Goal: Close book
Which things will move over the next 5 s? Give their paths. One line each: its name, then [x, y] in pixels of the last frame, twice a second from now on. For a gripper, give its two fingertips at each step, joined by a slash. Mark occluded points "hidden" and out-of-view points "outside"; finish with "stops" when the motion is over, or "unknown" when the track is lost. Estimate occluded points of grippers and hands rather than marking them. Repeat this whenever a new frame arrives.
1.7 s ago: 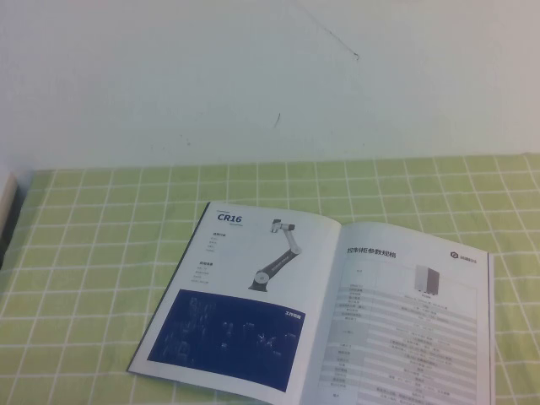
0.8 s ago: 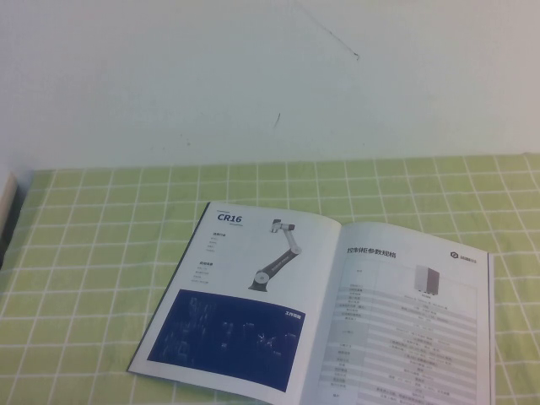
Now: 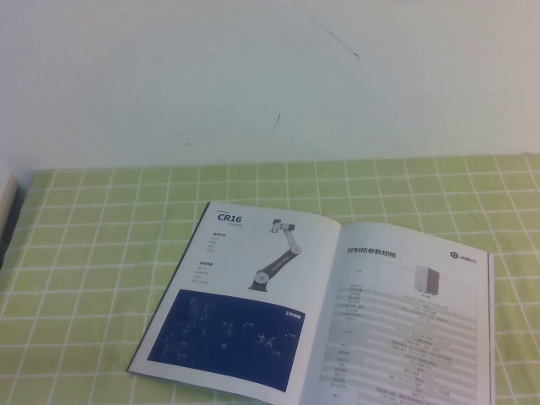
robot brochure book: [320, 314] [320, 314] [320, 314] [320, 314] [320, 314] [320, 314] [320, 314] [320, 314] [320, 314] [319, 312] [346, 305]
left gripper: outside outside outside outside [160, 260]/[165, 264] [167, 278]/[173, 281] [151, 267]/[157, 268] [151, 275]/[156, 277] [156, 275]/[162, 277] [158, 287]/[164, 289] [213, 294]/[219, 297]
right gripper: outside outside outside outside [471, 283]/[468, 273] [393, 370]/[391, 364] [386, 367]/[385, 360] [386, 367]/[384, 360] [385, 366]/[383, 359] [383, 362]/[381, 355] [380, 358]/[379, 351]

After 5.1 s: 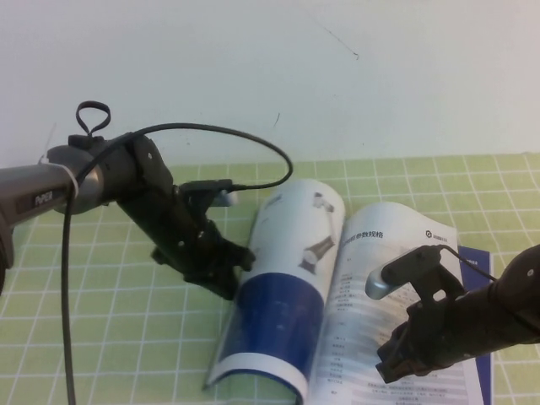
robot brochure book: [353, 304] [371, 305] [389, 306] [404, 308] [406, 313] [408, 317] stops
left gripper: [227, 296]/[233, 299] [293, 247]/[296, 255] [359, 199]/[359, 211] [390, 167]/[388, 182] [283, 205]/[283, 216] [175, 244]/[177, 250] outside outside outside outside outside

